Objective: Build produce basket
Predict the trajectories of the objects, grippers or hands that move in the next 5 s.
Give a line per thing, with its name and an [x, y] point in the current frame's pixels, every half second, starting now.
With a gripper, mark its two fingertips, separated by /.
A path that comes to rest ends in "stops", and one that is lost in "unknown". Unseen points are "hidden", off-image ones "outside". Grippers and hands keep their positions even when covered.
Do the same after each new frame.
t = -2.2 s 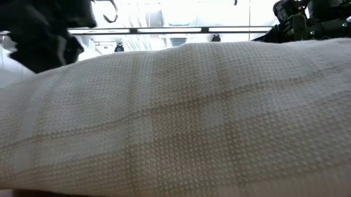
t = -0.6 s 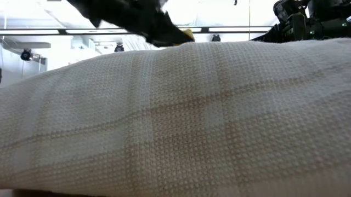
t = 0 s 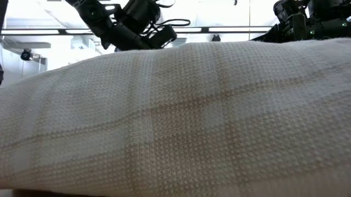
robot's left gripper: [184, 73]/[185, 75] [174, 85]/[176, 88] [169, 89]/[171, 93] [191, 63]/[192, 62] [183, 7]/[183, 5] outside [86, 0]/[86, 0] [83, 24]/[83, 24] [86, 42]/[86, 42] [88, 54]/[88, 54] [89, 59]/[89, 59]
robot's right gripper: [236, 49]/[236, 49] [236, 49]/[236, 49] [236, 49]/[236, 49] [236, 49]/[236, 49] [236, 50]/[236, 50] [236, 51]/[236, 51] [236, 52]/[236, 52] [236, 52]/[236, 52] [236, 54]/[236, 54] [236, 51]/[236, 51] [245, 41]/[245, 41]

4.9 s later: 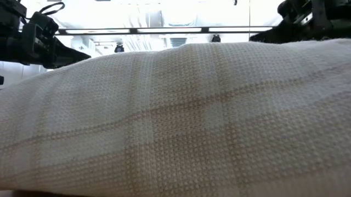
robot's left gripper: [89, 59]/[89, 59] [88, 58]/[88, 58] [88, 58]/[88, 58] [86, 54]/[86, 54] [86, 54]/[86, 54] [85, 52]/[85, 52] stops
robot's right gripper: [243, 45]/[243, 45] [259, 46]/[259, 46] [256, 47]/[256, 47] [257, 53]/[257, 53] [268, 51]/[268, 51] [268, 56]/[268, 56] stops

